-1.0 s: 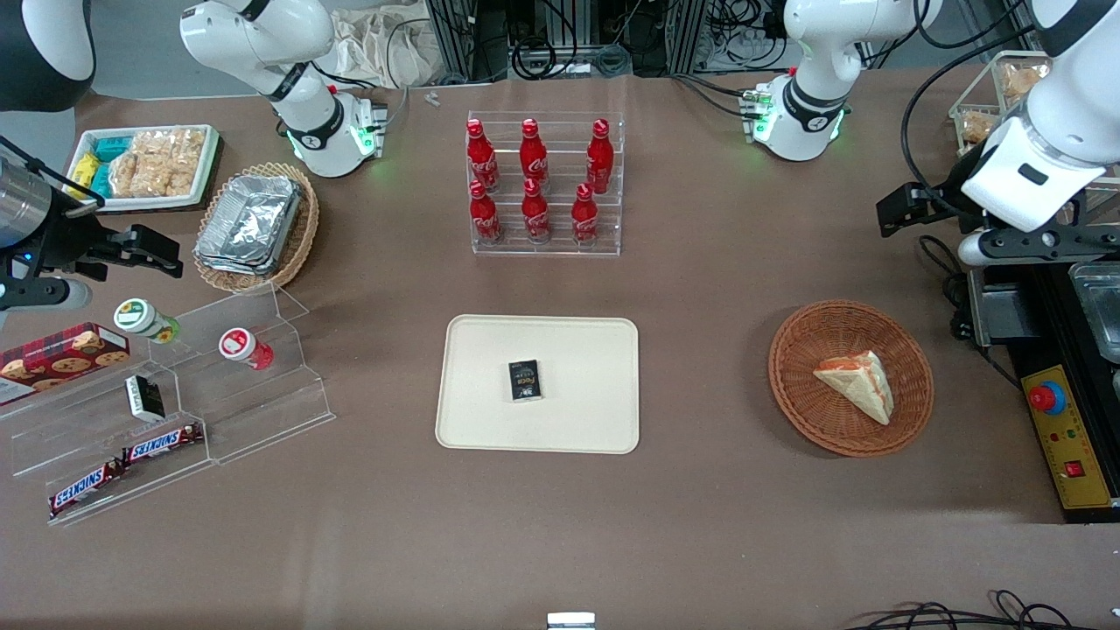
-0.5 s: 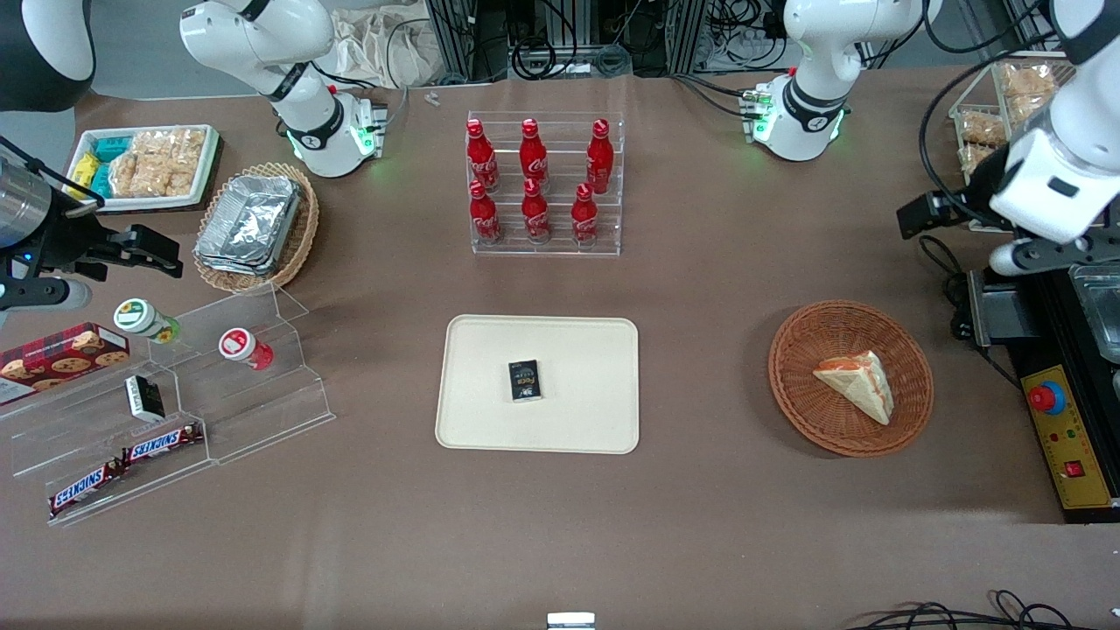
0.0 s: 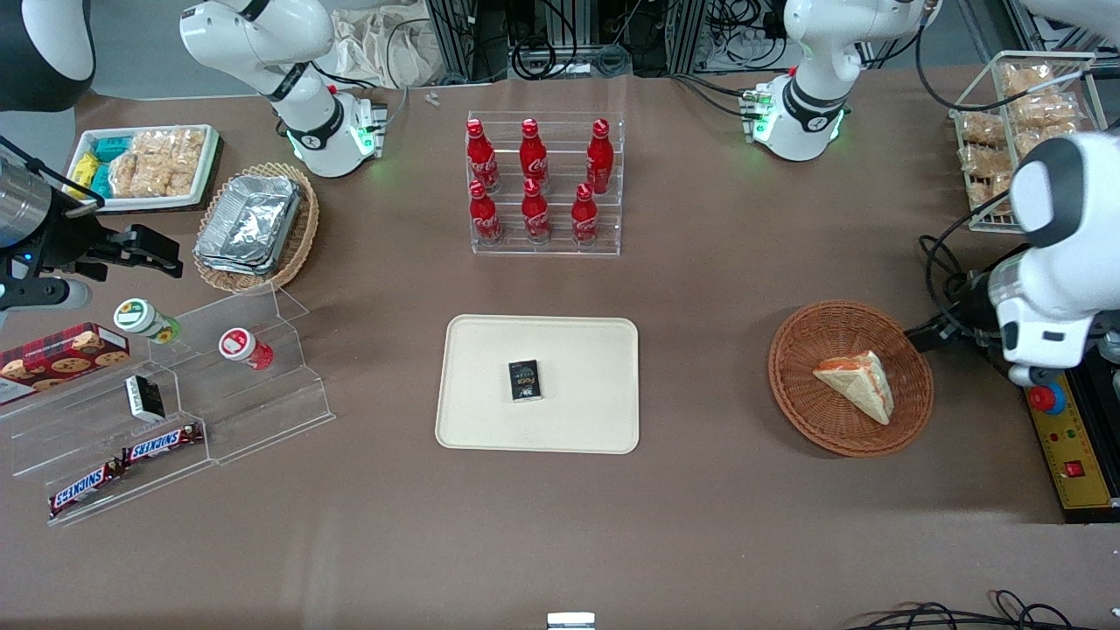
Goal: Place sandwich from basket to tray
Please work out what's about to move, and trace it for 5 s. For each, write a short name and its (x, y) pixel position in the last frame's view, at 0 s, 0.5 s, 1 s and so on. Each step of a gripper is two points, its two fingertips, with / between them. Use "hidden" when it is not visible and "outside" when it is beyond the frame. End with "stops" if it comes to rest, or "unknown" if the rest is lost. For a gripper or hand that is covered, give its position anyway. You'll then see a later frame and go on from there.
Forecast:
triangular sandwich: (857, 383) (857, 383) (860, 383) (848, 378) (749, 355) (664, 359) (620, 375) (613, 382) stops
gripper: (911, 341)/(953, 307) (872, 392)/(889, 350) (850, 397)/(860, 369) (865, 378)/(873, 363) (749, 339)/(758, 332) (649, 346)/(660, 344) (607, 365)/(621, 365) (597, 370)/(630, 370) (635, 379)/(689, 369) (756, 335)/(818, 322) (913, 260)/(984, 255)

